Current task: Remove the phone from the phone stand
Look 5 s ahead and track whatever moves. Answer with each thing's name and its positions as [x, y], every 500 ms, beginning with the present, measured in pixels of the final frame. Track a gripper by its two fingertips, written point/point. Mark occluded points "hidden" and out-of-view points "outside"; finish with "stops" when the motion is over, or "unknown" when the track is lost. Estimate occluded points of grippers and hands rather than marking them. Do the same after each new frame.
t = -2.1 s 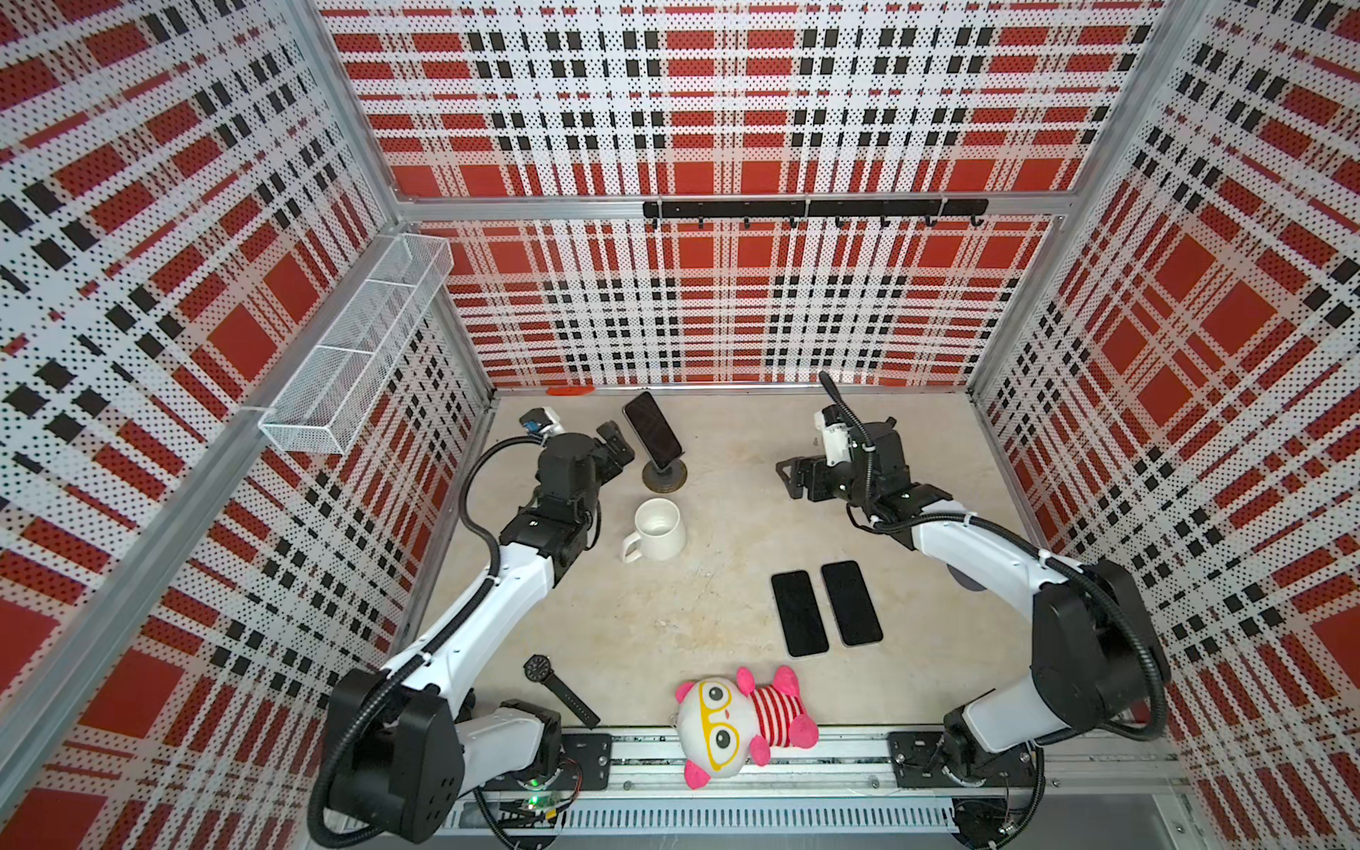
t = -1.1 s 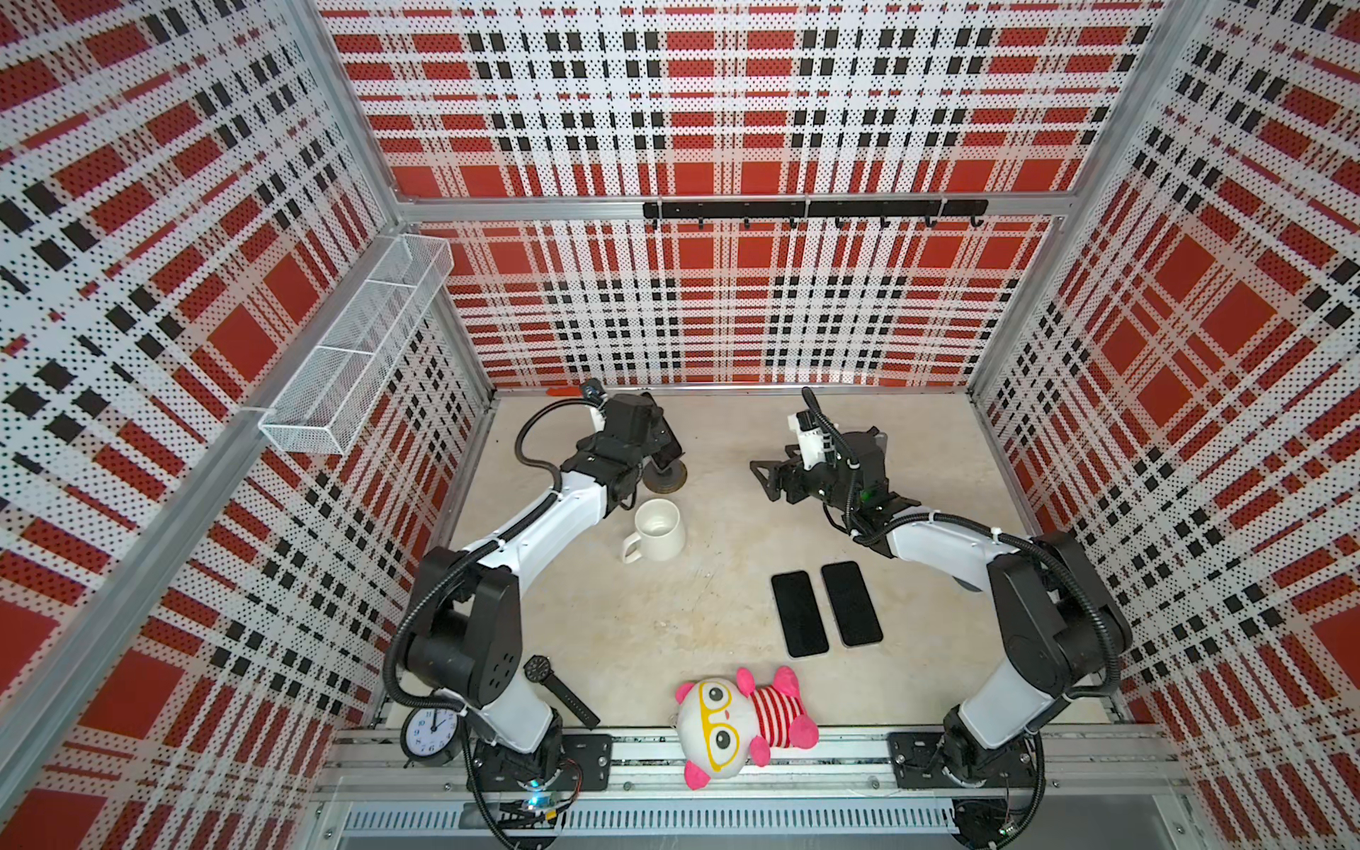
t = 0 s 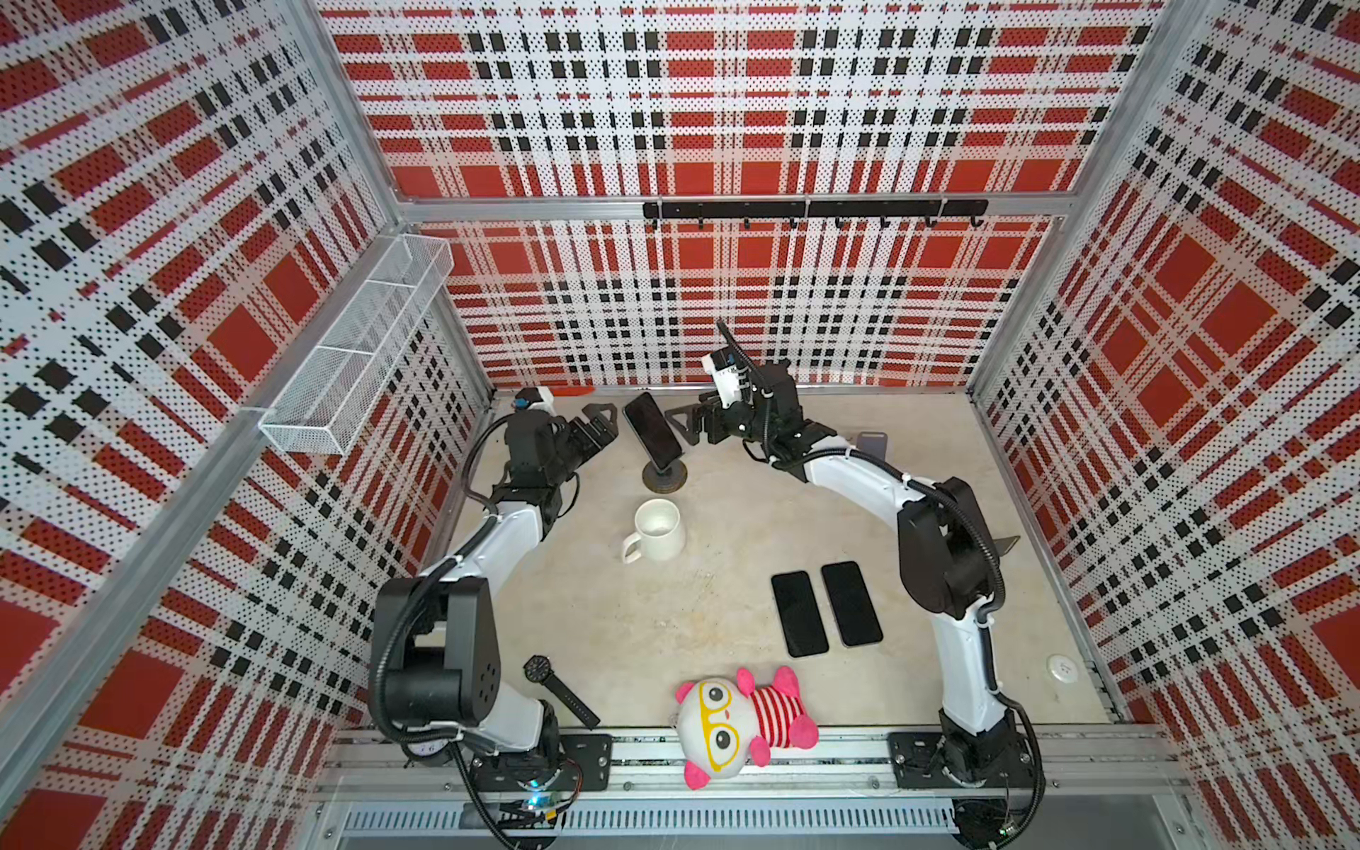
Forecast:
robot's left gripper: [583, 433]/[616, 408] [612, 421]/[645, 405] [621, 422]/[653, 407] [623, 407]/[668, 383] [592, 435]/[628, 409] [611, 415]/[640, 403] [635, 433]/[665, 425] [643, 435]/[671, 427] [641, 448]/[670, 439] [645, 447]/[670, 440] [653, 446]/[673, 441]
robot's right gripper: [669, 412]/[702, 397] [722, 414]/[757, 402] [736, 423]/[774, 406] [747, 417]/[789, 400] [754, 424]/[798, 404] [754, 424]/[798, 404] [756, 424]/[800, 403] [757, 427]/[801, 405] [752, 430]/[794, 407] [741, 425]/[781, 399] [739, 429]/[778, 403]

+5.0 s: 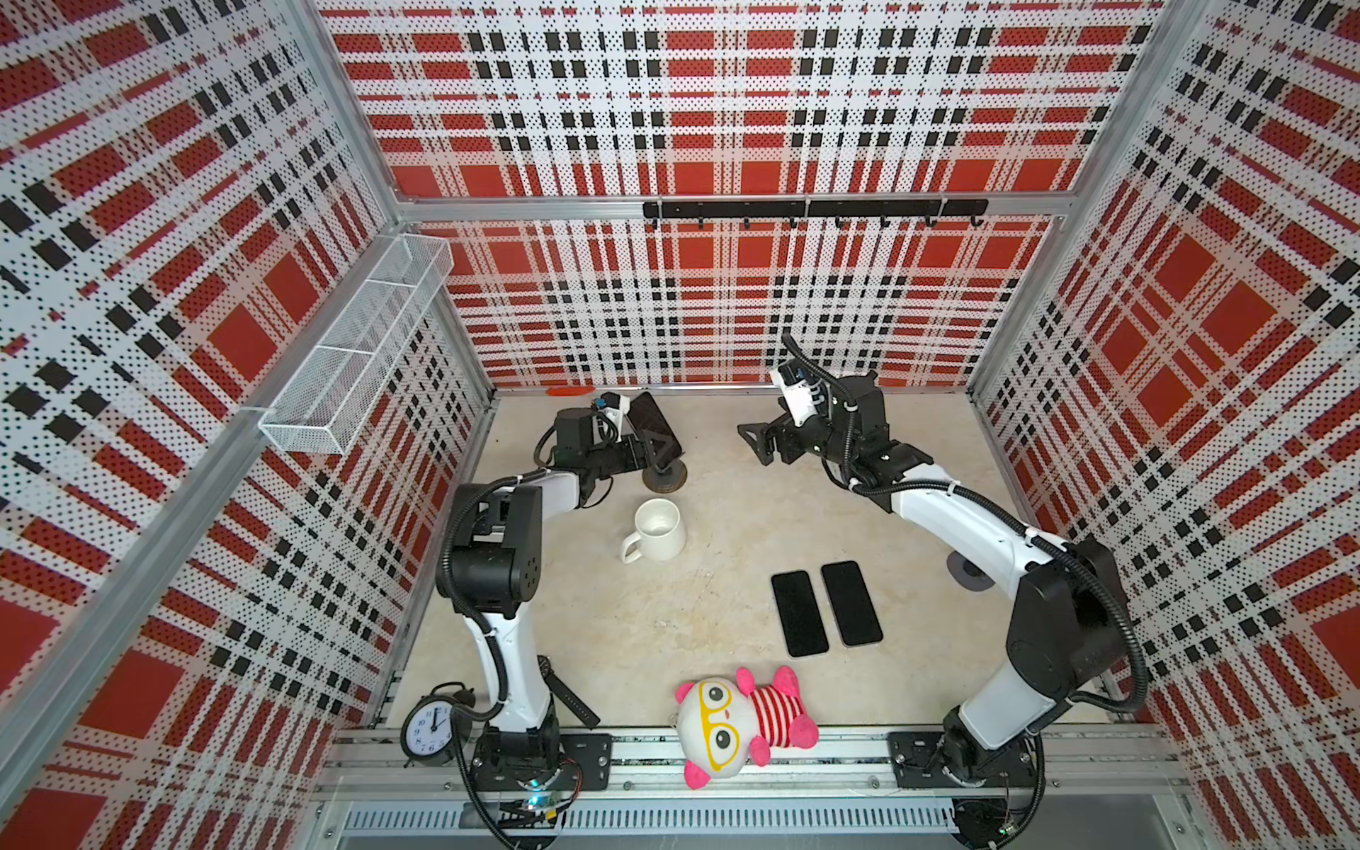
black smartphone: [652, 429] [655, 429] [655, 429] [656, 429] [658, 429] [673, 435] [692, 445] [700, 450] stops
gray phone stand with round base: [661, 455] [661, 455] [663, 455] [663, 455] [664, 455] [678, 461] [696, 471] [704, 478] stops
robot's left gripper: [653, 446]/[673, 441] [654, 446]/[671, 443] [657, 447]/[668, 446] [658, 449]/[666, 448] [660, 452]/[664, 451] [670, 453]/[674, 453] [704, 472]/[706, 473] [694, 472]/[705, 475] [672, 463]/[688, 467] [636, 459]/[655, 453] [596, 462]/[621, 448]
robot's right gripper: [738, 429]/[778, 403] [738, 430]/[777, 404] [738, 430]/[778, 404] [739, 429]/[778, 404] [739, 429]/[779, 403] [741, 428]/[780, 402] [741, 426]/[781, 401] [728, 426]/[769, 400] [696, 435]/[736, 413] [673, 434]/[714, 413] [667, 443]/[707, 421]

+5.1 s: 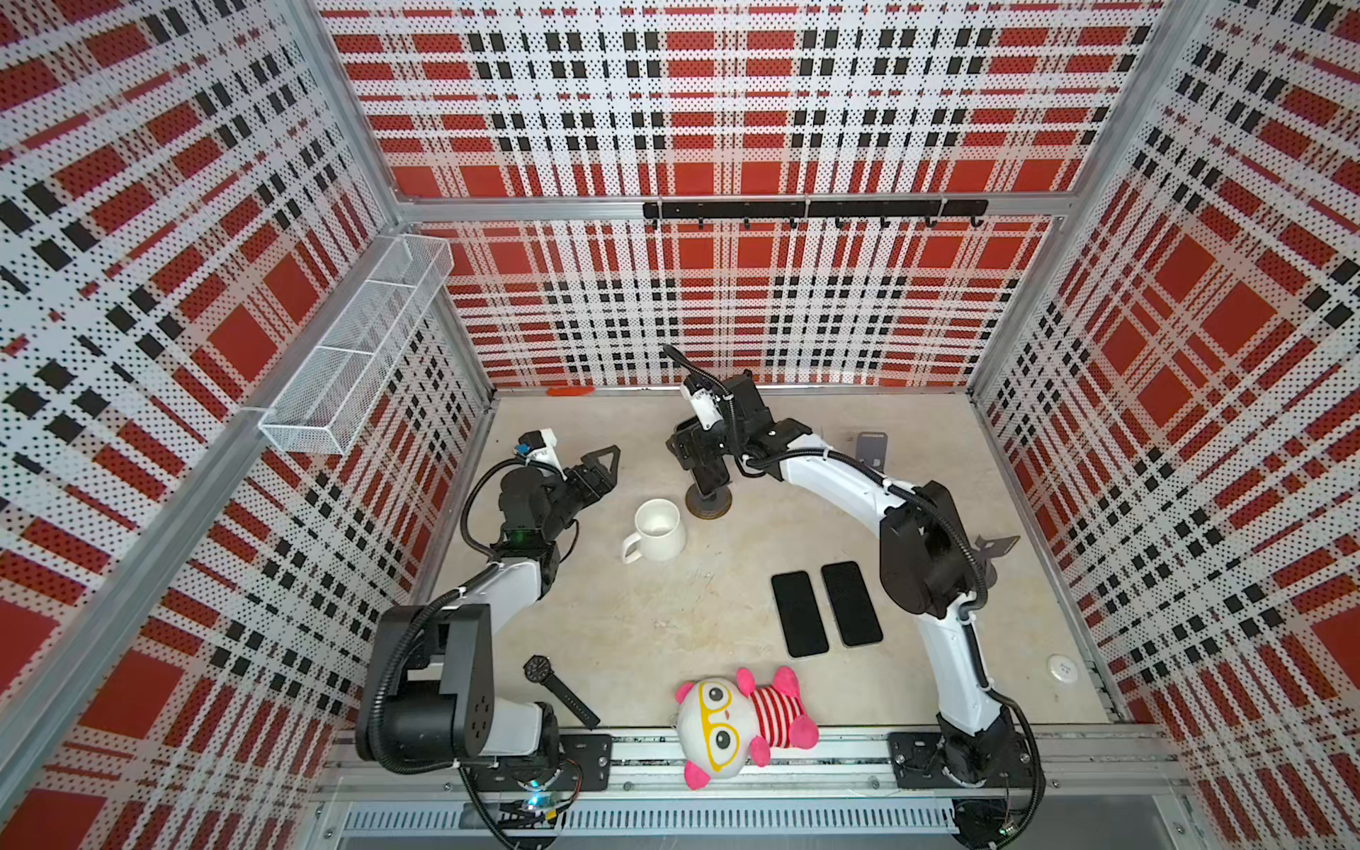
black smartphone: [703, 453] [703, 453] [703, 453] [703, 453] [705, 453] [720, 452] [752, 449] [803, 489] [798, 530] [752, 563] [739, 606]
robot's left gripper: [591, 464]/[617, 449] [580, 472]/[606, 455] [576, 474]/[603, 456] [579, 478]/[606, 460] [583, 477]/[609, 460] [588, 479]/[613, 462] [583, 479]/[611, 462] [580, 467]/[614, 451] [583, 469]/[616, 453] [562, 473]/[595, 454] [549, 483]/[587, 464]
robot's right gripper: [668, 444]/[707, 422] [669, 441]/[708, 422] [670, 446]/[705, 429] [673, 444]/[703, 429] [674, 445]/[704, 429] [678, 434]/[709, 418] [714, 422]/[749, 406] [784, 475]/[821, 464] [774, 497]/[810, 490] [714, 552]/[748, 541] [709, 591]/[747, 579]

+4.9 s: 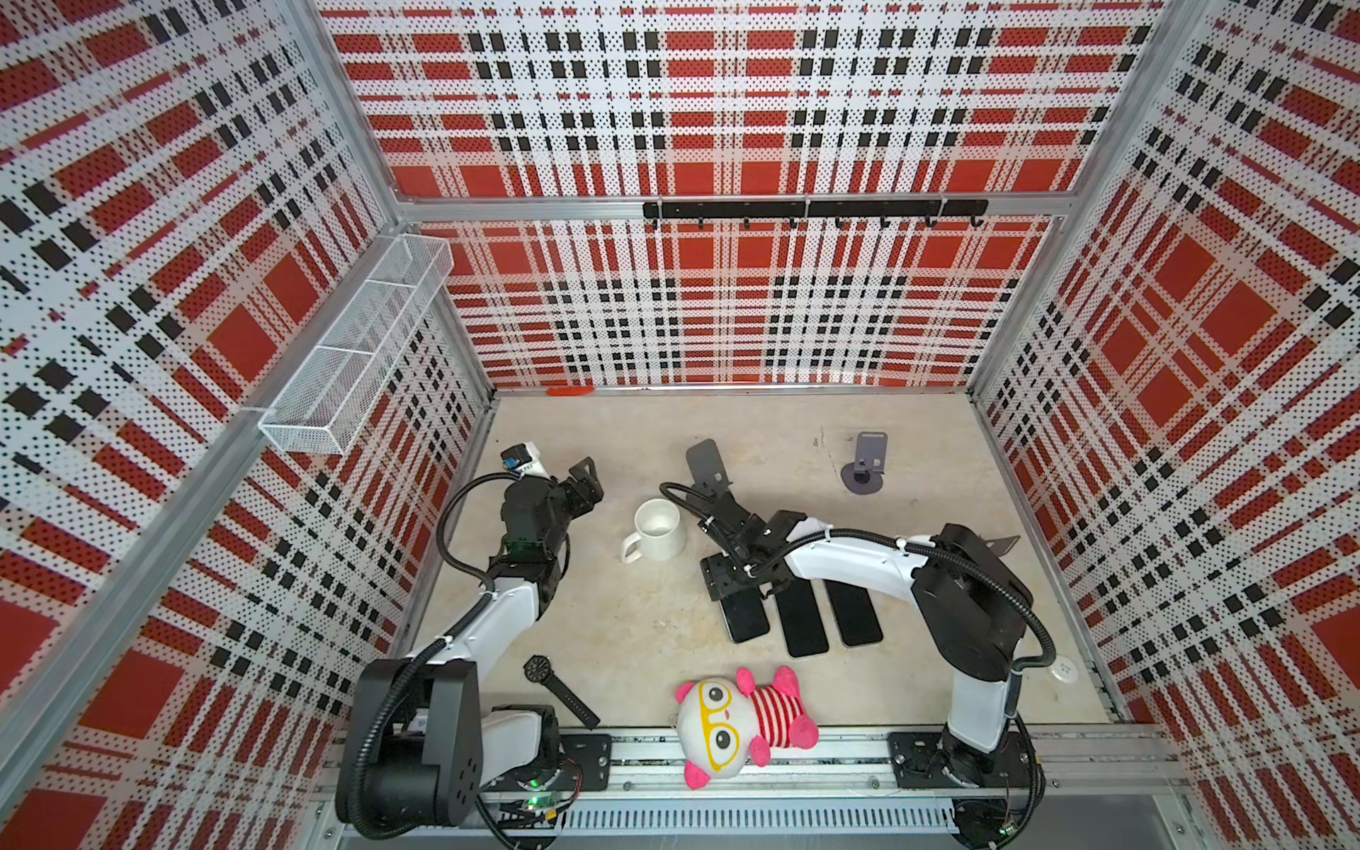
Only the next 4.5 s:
robot's left gripper: [554, 479]/[590, 461] [539, 485]/[587, 465] [537, 485]/[586, 466] [534, 486]/[583, 467] [533, 490]/[585, 471] [521, 499]/[575, 483] [520, 513]/[575, 502] [515, 497]/[569, 487] stops
robot's right gripper: [709, 583]/[746, 571] [719, 609]/[760, 602] [715, 604]/[759, 599] [714, 580]/[761, 576] [810, 469]/[870, 472] [897, 498]/[955, 503] [883, 508]/[936, 507] [893, 490]/[947, 494] stops

